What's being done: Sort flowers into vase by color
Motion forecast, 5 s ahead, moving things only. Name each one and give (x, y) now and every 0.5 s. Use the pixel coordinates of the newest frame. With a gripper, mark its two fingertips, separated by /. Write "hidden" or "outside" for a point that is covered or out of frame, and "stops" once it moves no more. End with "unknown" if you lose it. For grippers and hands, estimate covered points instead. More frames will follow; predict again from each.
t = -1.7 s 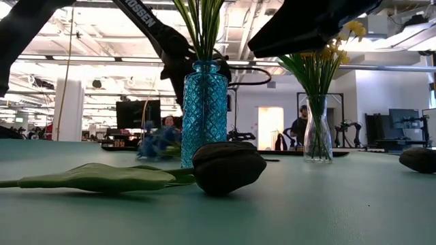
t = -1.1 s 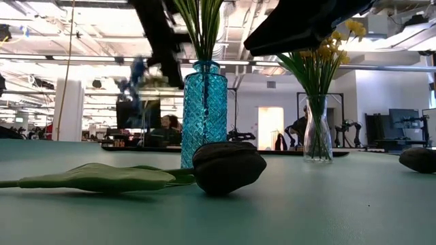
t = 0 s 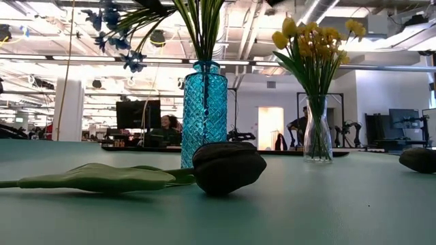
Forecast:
robot's left gripper: (165, 15)/(165, 15) (164, 20)/(164, 20) (161, 21)/(162, 21) (158, 23)/(158, 23) (157, 24)/(157, 23) (163, 7)/(163, 1) (167, 8)/(167, 4) outside outside outside outside
robot's right gripper: (268, 7)/(265, 2) outside (201, 25)/(196, 11) (201, 27)/(198, 14) (199, 25)/(199, 24) (199, 26)/(199, 25) (207, 4)/(208, 5) outside outside outside outside

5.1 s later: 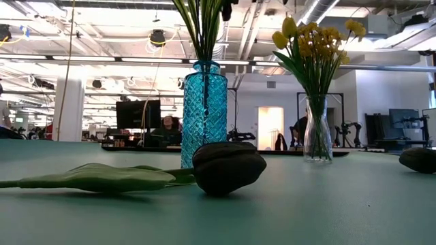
blue flower bunch: hidden hidden (166, 8) (160, 21) (171, 26) (182, 27) (188, 28) (193, 30) (204, 35) (189, 37) (184, 39)
blue glass vase: (204, 115) (204, 115) (204, 115) (204, 115) (204, 115) (204, 115) (204, 115) (204, 115) (206, 114) (195, 115) (190, 115)
robot's left gripper: outside outside outside (163, 2)/(163, 2) outside outside outside outside (199, 6)/(199, 6) (197, 18)/(197, 18) (195, 28)/(195, 28)

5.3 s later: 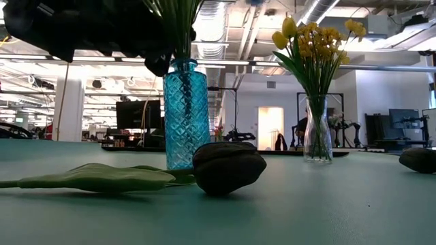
blue flower bunch: (181, 39) (186, 41) (186, 41) (188, 41) (192, 41) (192, 41) (189, 40) (186, 40) stops
black tulip: (419, 160) (419, 160) (419, 160) (419, 160) (419, 160) (419, 160) (419, 160) (419, 160) (414, 160) (406, 159) (367, 97)
robot's left gripper: (193, 33)/(193, 33) (197, 39)/(197, 39) (201, 46)/(197, 40) (195, 53)/(186, 39) (191, 65)/(183, 55) (148, 63)/(139, 60) (126, 57)/(118, 58) (134, 45)/(125, 37) (143, 42)/(132, 33) (143, 48)/(132, 43) (143, 50)/(132, 45)
robot's right gripper: outside outside outside outside outside outside outside outside outside outside (378, 102)/(378, 102)

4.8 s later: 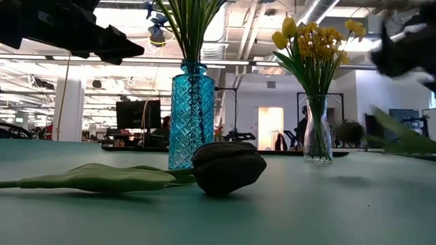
black tulip: (388, 137) (334, 35) (307, 20) hidden hidden hidden (233, 18) (216, 22) (209, 29) (207, 37) (207, 42)
robot's left gripper: (143, 50)/(132, 46) (143, 50)/(132, 45) (143, 50)/(132, 45) (143, 50)/(132, 45) (144, 54)/(133, 50) (143, 55)/(132, 49) (144, 51)/(134, 45) (155, 57)/(143, 51) (171, 70)/(161, 66) (180, 80)/(171, 77) (181, 77)/(172, 74)
robot's right gripper: outside (310, 16)/(311, 16) outside outside outside outside outside outside outside outside outside

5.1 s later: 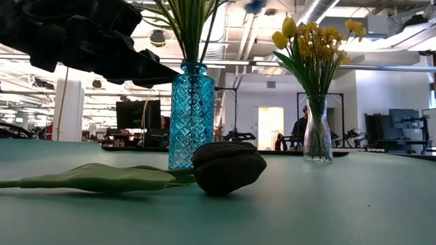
black tulip: (206, 44) (204, 53) (201, 61) stops
robot's left gripper: (181, 77)/(172, 74) (183, 69)/(173, 65) (183, 70)/(173, 65) (183, 70)/(173, 65) (183, 70)/(173, 65) (162, 73)/(150, 67) (71, 65)/(38, 42) (23, 136)/outside (43, 193)/outside (19, 192)/(17, 193) outside
robot's right gripper: outside outside outside (215, 19)/(218, 24) outside/(227, 27) outside outside outside outside outside outside

